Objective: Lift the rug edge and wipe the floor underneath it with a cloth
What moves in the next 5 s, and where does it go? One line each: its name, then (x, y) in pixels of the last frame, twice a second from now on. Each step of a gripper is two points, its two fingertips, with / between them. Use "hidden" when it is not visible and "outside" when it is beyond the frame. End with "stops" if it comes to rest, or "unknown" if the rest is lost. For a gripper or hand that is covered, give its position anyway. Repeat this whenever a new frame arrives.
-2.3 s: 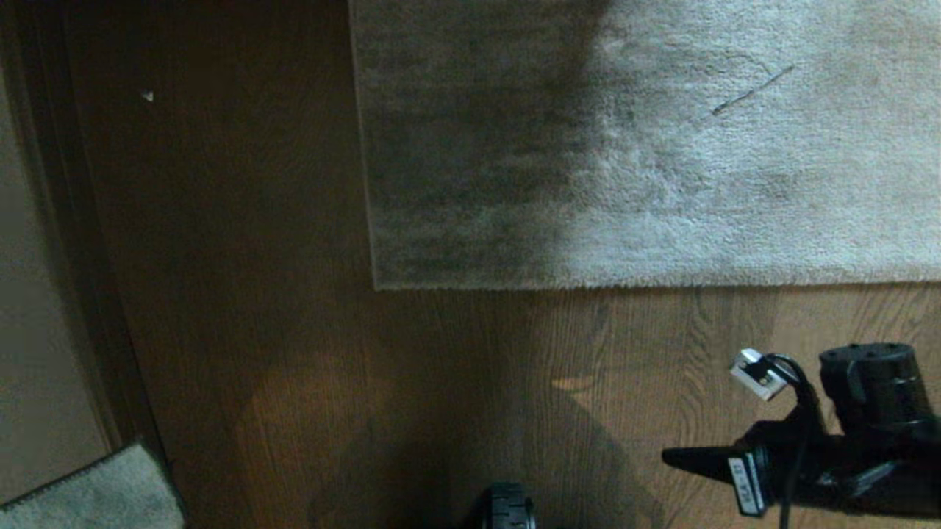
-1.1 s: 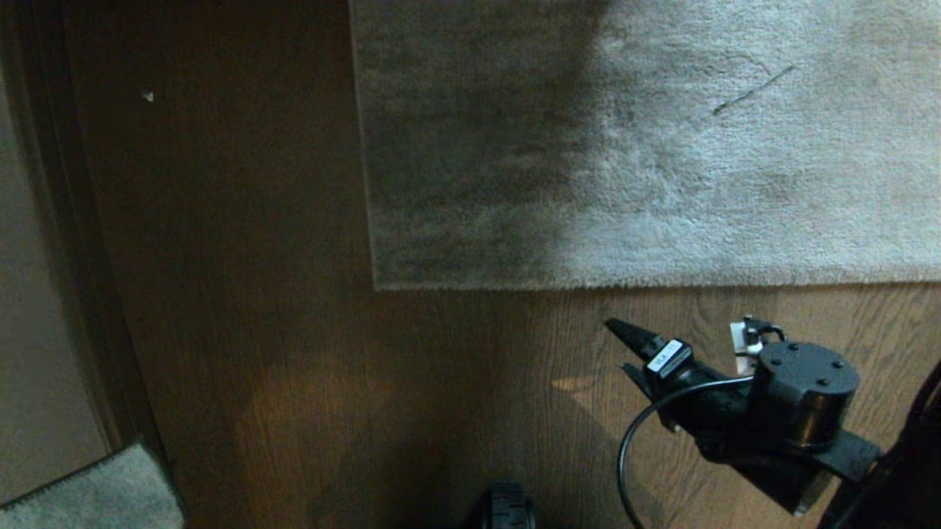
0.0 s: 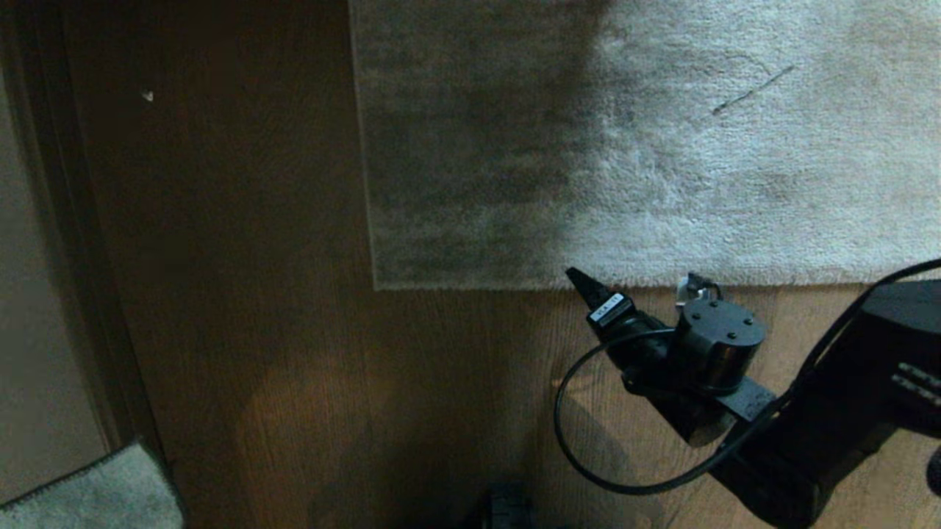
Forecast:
robot's right gripper: (571, 270)/(597, 312) (552, 257)/(576, 298) (526, 255)/(550, 294) (519, 249)/(545, 286) (520, 232)/(546, 269) (533, 204)/(556, 246) (548, 215)/(575, 258) (552, 228)/(584, 266) (568, 225)/(594, 266) (539, 203)/(563, 246) (494, 208)/(520, 249)

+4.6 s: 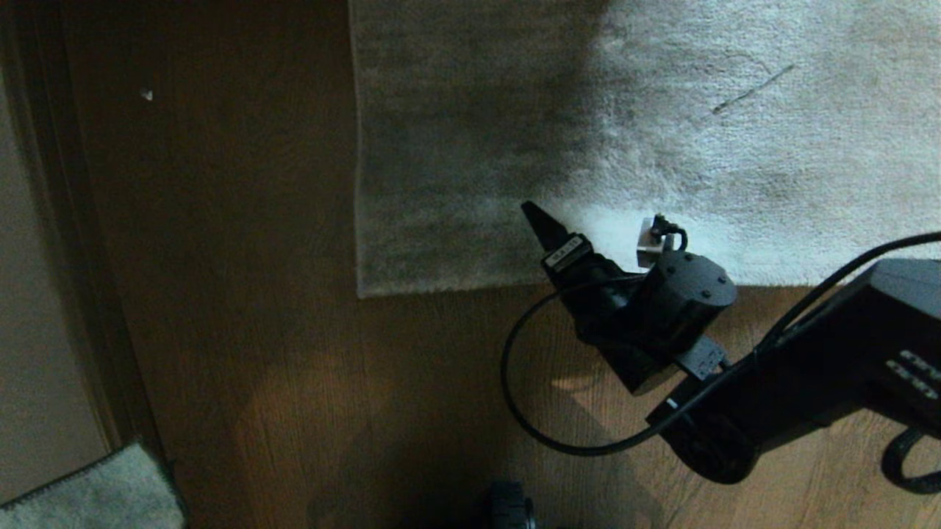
gray rug: (647, 143) (646, 143) (647, 138) (647, 138) (669, 126) (695, 116) (728, 113) (696, 121) (675, 126) (656, 133) (644, 135)
robot's right gripper: (526, 202)/(550, 245) (495, 213)/(517, 247) (520, 226)/(521, 231) (537, 222)/(537, 228) (584, 168)/(582, 176) (665, 123)/(659, 133) (716, 114)/(706, 126) (722, 169)/(710, 180) (682, 198)/(672, 208) (593, 243)/(588, 251) (570, 225)/(565, 233)

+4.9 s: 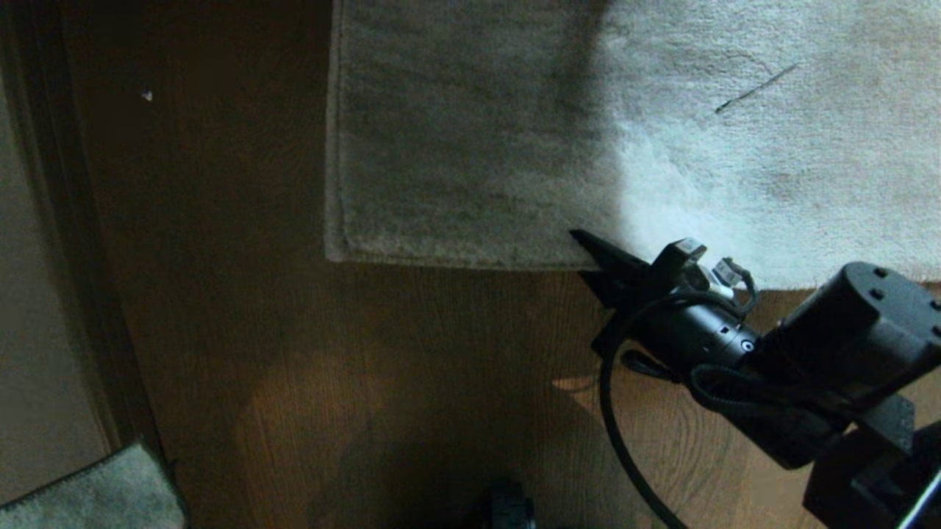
gray rug: (641, 138) (653, 126) (661, 118) (668, 115) (684, 112) (700, 110) (710, 109) stops
gray-green cloth: (100, 511) (105, 512) (100, 502) (122, 460) (230, 391) (339, 321) (436, 284) (441, 268) (374, 242) (315, 224) (373, 264)
robot's left gripper: outside outside outside (39, 491)/(45, 494) (147, 428)/(151, 431) (294, 320)/(297, 323) (428, 279)/(431, 281) (443, 263)/(446, 264) (359, 239)/(362, 239) (279, 214)/(282, 214) (358, 263)/(361, 264)
robot's right gripper: (571, 234)/(567, 243) (580, 188)/(573, 198) (591, 176)/(584, 186) (609, 157)/(600, 167) (642, 130)/(632, 141) (647, 128)/(638, 139) (653, 134)/(644, 143) (660, 134)/(652, 143) (658, 138)/(651, 147) (657, 140)/(649, 149) (663, 134)/(655, 143)

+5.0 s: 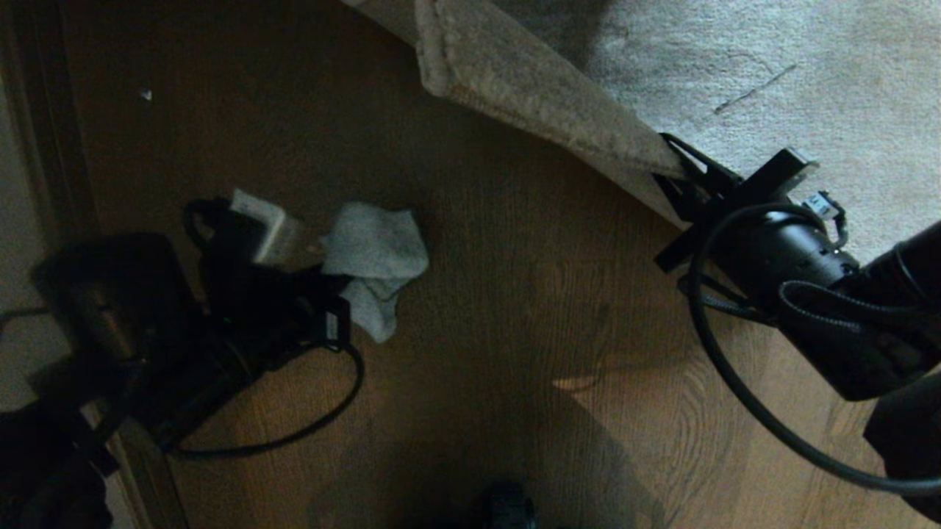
gray-green cloth: (373, 264) (406, 258) (439, 252) (412, 227) (286, 202) (274, 250) (427, 309) (531, 291) (471, 226) (359, 168) (353, 261)
robot's left gripper: (358, 263)/(361, 264) (458, 331)/(461, 334) (503, 282)/(506, 284) (400, 226)/(403, 227) (242, 168)/(246, 168) (244, 254)/(248, 254) (423, 310)/(427, 312) (528, 296)/(531, 298) (460, 215)/(463, 216) (342, 163)/(345, 163) (277, 252)/(281, 253)
robot's right gripper: (663, 134)/(655, 143) (672, 127)/(664, 137) (688, 121)/(679, 130) stops

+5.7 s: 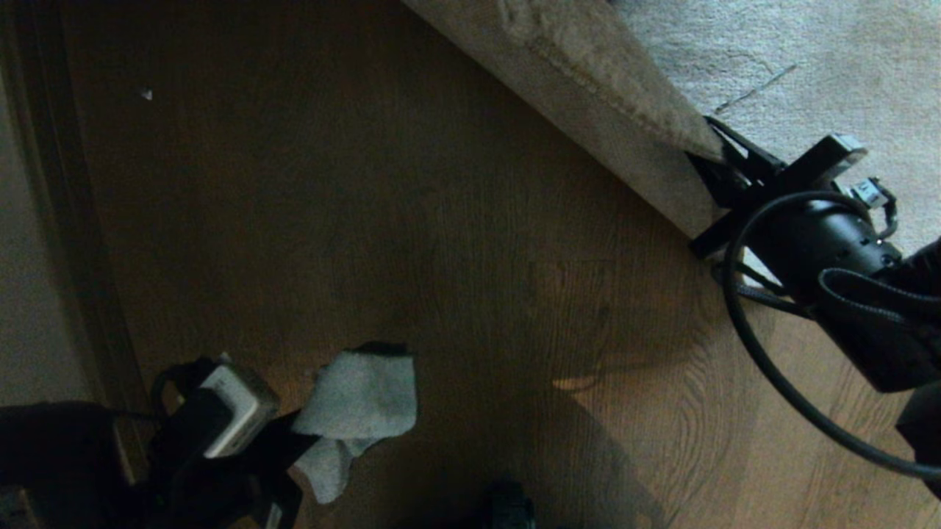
gray-green cloth: (354, 413) (454, 364) (505, 336) (499, 302) (475, 264) (409, 218) (297, 208) (188, 286) (165, 353) (155, 421) (145, 501)
robot's left gripper: (339, 409)/(343, 412) (445, 362)/(448, 365) (493, 341)/(496, 344) (526, 320)/(529, 322) (480, 274)/(483, 276) (389, 200)/(392, 201) (280, 207)/(284, 208) (169, 282)/(173, 283) (144, 357)/(149, 358) (132, 420)/(137, 421) outside
robot's right gripper: (705, 123)/(696, 132) (707, 124)/(698, 134) (707, 125)/(698, 134) (704, 126)/(695, 135) (705, 126)/(697, 135) (717, 121)/(708, 130) (725, 130)/(716, 140) (735, 133)/(726, 142) (746, 128)/(736, 138) (744, 130)/(734, 140) (737, 134)/(727, 144)

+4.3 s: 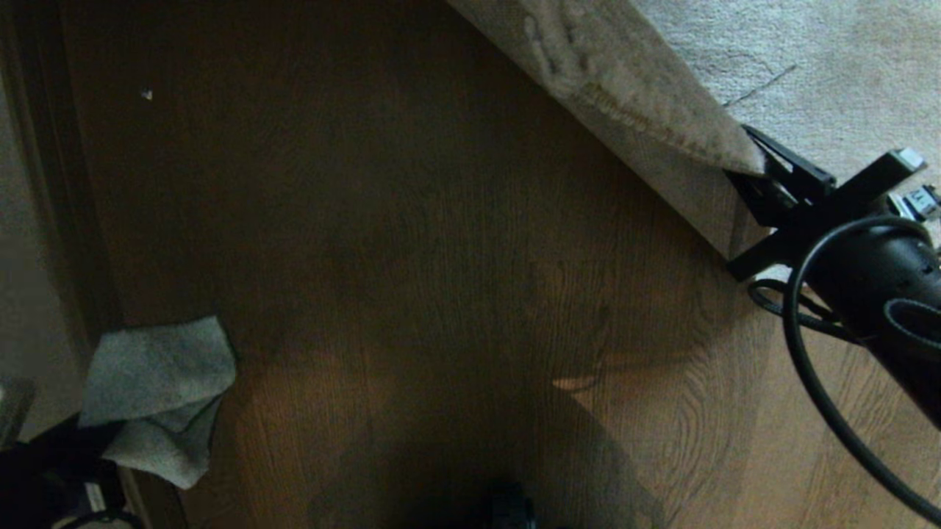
gray rug: (751, 110) (747, 111) (745, 112) (742, 113) (738, 114) (731, 114) (726, 115) (702, 123) (651, 141) stops
gray-green cloth: (159, 394) (149, 474) (137, 511) (131, 510) (131, 509) (132, 507) (123, 505) (113, 503) stops
robot's left gripper: (139, 394)/(144, 394) (96, 502)/(102, 503) outside outside outside outside outside stops
robot's right gripper: (744, 130)/(734, 140) (738, 133)/(728, 143) (732, 137)/(723, 147) (729, 140)/(720, 149) (720, 145)/(712, 155) (711, 150)/(703, 159) (707, 153)/(699, 162) (702, 156)/(695, 165) (720, 135)/(670, 196) (666, 185)/(624, 259) (580, 250)/(579, 299)

